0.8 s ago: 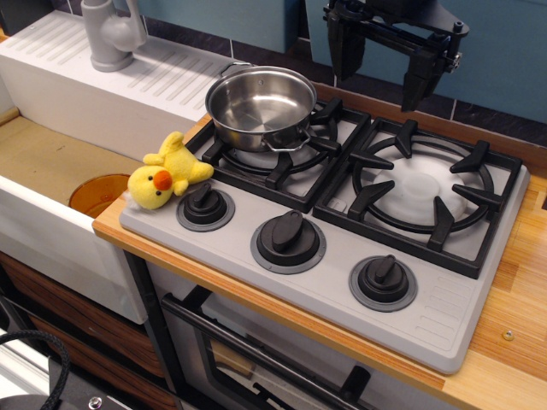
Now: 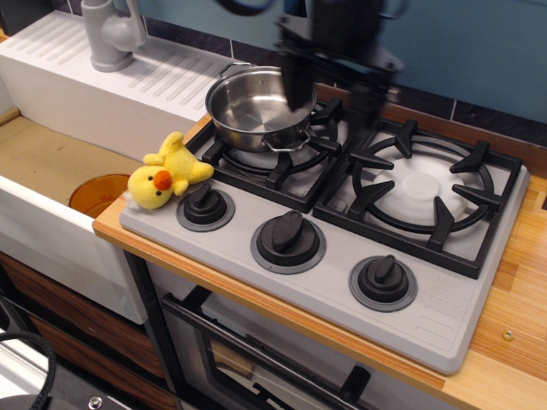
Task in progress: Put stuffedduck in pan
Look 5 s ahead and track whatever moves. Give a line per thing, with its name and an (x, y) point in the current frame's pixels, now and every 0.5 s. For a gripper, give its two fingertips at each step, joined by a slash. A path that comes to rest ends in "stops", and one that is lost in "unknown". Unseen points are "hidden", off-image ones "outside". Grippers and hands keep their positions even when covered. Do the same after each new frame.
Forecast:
yellow stuffed duck: (167, 173) (167, 173) (167, 173) (167, 173) (166, 172) (164, 172) (159, 153) (155, 130) (191, 72) (227, 47) (240, 62)
black robot gripper: (295, 108)/(359, 139) (240, 95)/(298, 125) (193, 112)/(246, 143) (148, 137)/(196, 170) (127, 157)/(168, 189) (142, 171)/(174, 200) (141, 153)/(171, 181) (136, 127)/(165, 156) (173, 73)/(200, 100) (209, 50)/(235, 75) (228, 46)/(261, 73)

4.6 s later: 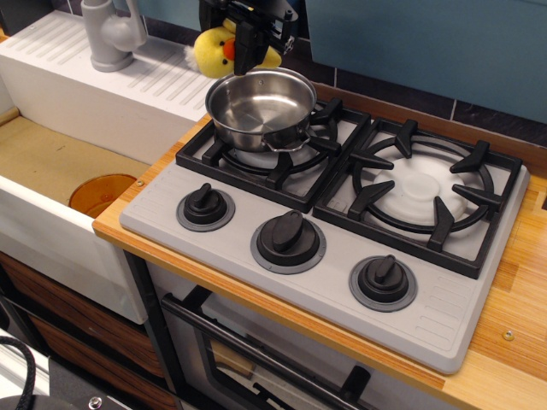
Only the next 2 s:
yellow stuffed duck: (233, 48) (241, 66) (249, 84) (257, 101) (258, 105)
black robot gripper: (215, 50)/(240, 75) (231, 45)/(266, 72) (248, 39)/(293, 69) (264, 33)/(319, 66) (287, 34)/(343, 67)

